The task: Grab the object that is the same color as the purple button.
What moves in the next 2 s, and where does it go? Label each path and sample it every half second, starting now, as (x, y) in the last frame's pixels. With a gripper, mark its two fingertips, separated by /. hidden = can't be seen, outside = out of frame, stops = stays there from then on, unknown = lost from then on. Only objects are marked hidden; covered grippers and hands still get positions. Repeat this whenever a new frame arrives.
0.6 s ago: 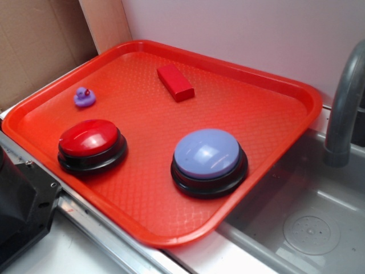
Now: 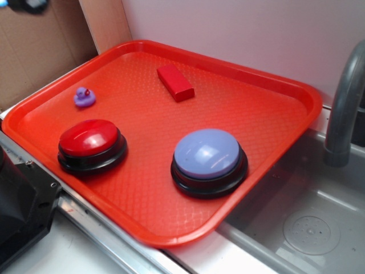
small purple rubber duck: (84, 98) (84, 98) (84, 98) (74, 90) (63, 81)
robot's right gripper: outside/(31, 13) (34, 48)/(74, 44) (44, 80)/(82, 71) (77, 104)/(112, 95) (70, 105)/(97, 101)

